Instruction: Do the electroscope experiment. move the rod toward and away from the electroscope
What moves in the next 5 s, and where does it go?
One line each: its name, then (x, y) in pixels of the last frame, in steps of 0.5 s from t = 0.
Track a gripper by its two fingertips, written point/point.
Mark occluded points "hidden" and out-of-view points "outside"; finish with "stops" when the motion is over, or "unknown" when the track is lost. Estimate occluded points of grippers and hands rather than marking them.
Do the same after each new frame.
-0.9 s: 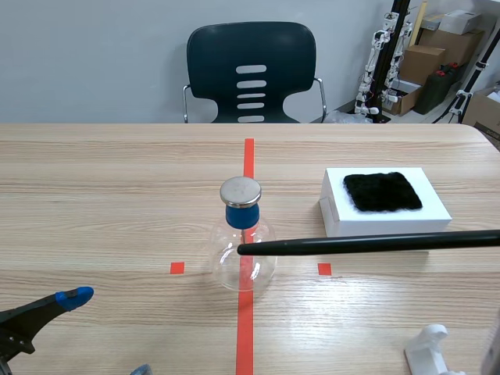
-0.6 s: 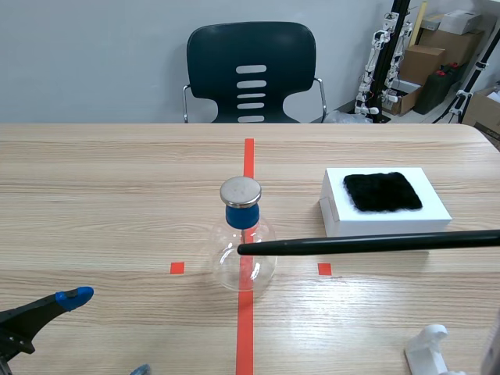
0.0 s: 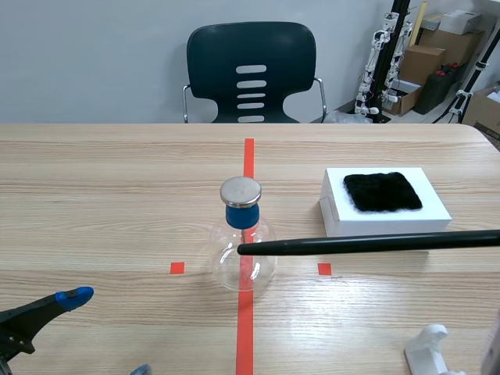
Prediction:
black rod: (383, 243) (384, 197) (391, 62) (398, 58) (392, 69) (367, 101) (351, 120) (349, 125) (349, 122) (395, 76) (432, 68)
right gripper: outside outside outside outside outside (435, 59)/(439, 77) (419, 73)/(423, 90) (415, 78)/(420, 96) (419, 76)/(423, 94) outside outside

